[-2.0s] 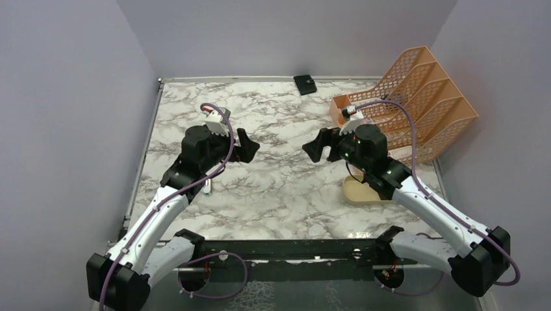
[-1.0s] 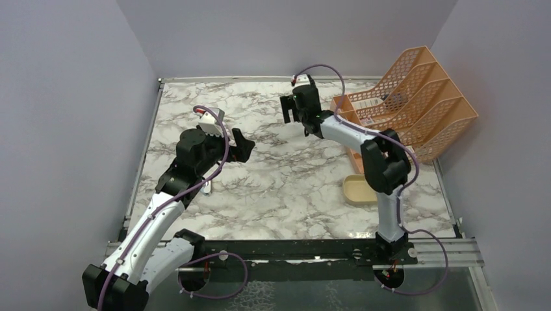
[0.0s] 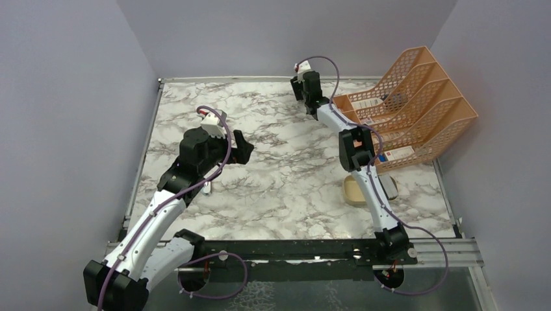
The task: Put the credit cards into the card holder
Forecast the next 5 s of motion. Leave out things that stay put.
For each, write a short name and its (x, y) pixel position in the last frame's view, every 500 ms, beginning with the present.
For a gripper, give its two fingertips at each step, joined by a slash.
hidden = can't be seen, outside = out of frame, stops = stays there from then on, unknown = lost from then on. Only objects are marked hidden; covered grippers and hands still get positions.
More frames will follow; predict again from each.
black card holder: (305, 84) (300, 100) (294, 121) (291, 144) (289, 168) (289, 169) (289, 169) (288, 169) (283, 174) (280, 180) (278, 181)
robot's left gripper: (229, 142)/(253, 145) (228, 142)/(251, 145) (227, 141)/(250, 144) (220, 143)/(244, 142) (213, 141)/(238, 141) (211, 140)/(237, 140) (211, 140)/(237, 141) (212, 141)/(237, 141) (236, 155)/(253, 154) (250, 172)/(264, 170) (252, 173)/(265, 171)
robot's right gripper: (297, 91)/(308, 86) (297, 97)/(303, 95) (294, 124)/(299, 123) (285, 159)/(289, 158) (283, 169)/(292, 167) (288, 164)/(295, 161) (289, 169)/(295, 165) (291, 166)/(291, 165) (293, 172)/(294, 172) (287, 176)/(287, 176) (291, 173)/(291, 172)

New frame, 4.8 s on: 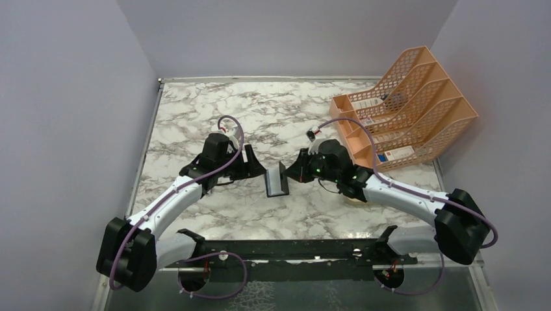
black card holder: (277, 180) (278, 181) (282, 181) (285, 181) (289, 181) (290, 180) (285, 181) (280, 184) stops
robot's left gripper: (252, 172)/(265, 170) (254, 175)/(265, 173) (256, 180)/(267, 177) (262, 180)/(271, 177) (269, 184)/(276, 181) (278, 180)/(278, 180) (272, 180)/(272, 180) (266, 185)/(266, 185) stops
robot's right gripper: (284, 172)/(285, 172) (302, 176)/(303, 175) (311, 180)/(312, 180) (317, 184)/(318, 184) (317, 185)/(318, 185) (311, 185)/(317, 185) (288, 179)/(296, 178) (276, 182)/(283, 182) (282, 192)/(287, 192) (284, 192)/(289, 192) (281, 174)/(289, 173)

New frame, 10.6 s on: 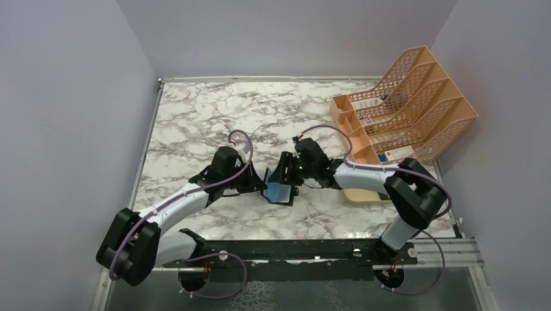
robot's left gripper: (266, 186)/(266, 186) (265, 186)/(265, 186) (265, 186)/(265, 186) (251, 183)/(261, 180) (255, 181)/(266, 178) (256, 186)/(267, 183) (260, 189)/(261, 188) (260, 187)/(260, 187) (261, 189)/(261, 189) (262, 183)/(262, 183) (264, 190)/(264, 190)
robot's right gripper: (269, 180)/(278, 182) (273, 174)/(284, 175) (275, 179)/(279, 179) (280, 186)/(284, 186) (272, 183)/(282, 184) (269, 185)/(279, 185) (272, 185)/(281, 185) (282, 187)/(292, 186) (292, 189)/(301, 187) (305, 167)/(316, 165) (349, 162)/(361, 162)

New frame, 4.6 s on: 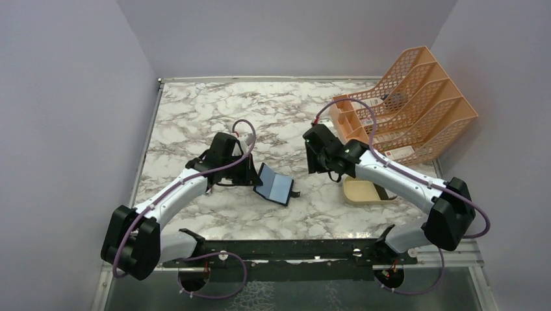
black card holder: (275, 185) (278, 194) (278, 195) (278, 194) (278, 193) (278, 192) (278, 192) (279, 192) (282, 191) stops
black credit card: (382, 187) (382, 187) (382, 187) (382, 187) (382, 187) (383, 187) (384, 187) (378, 180) (361, 162) (343, 157) (323, 173)
robot's left gripper: (262, 183)/(262, 183) (265, 191)/(265, 191) (266, 192)/(266, 192) (266, 192)/(266, 192) (266, 191)/(266, 191) (266, 191)/(266, 191) (266, 190)/(266, 190) (266, 190)/(266, 190) (266, 189)/(266, 189) (274, 188)/(274, 188) (278, 189)/(279, 189)
robot's right gripper: (312, 166)/(323, 164) (356, 162)/(369, 162) (369, 164)/(381, 159) (374, 184)/(384, 176) (381, 185)/(390, 177) (384, 183)/(391, 177) (386, 181)/(391, 177) (386, 178)/(387, 177) (367, 157)/(368, 156) (336, 144)/(337, 143) (313, 164)/(314, 164)

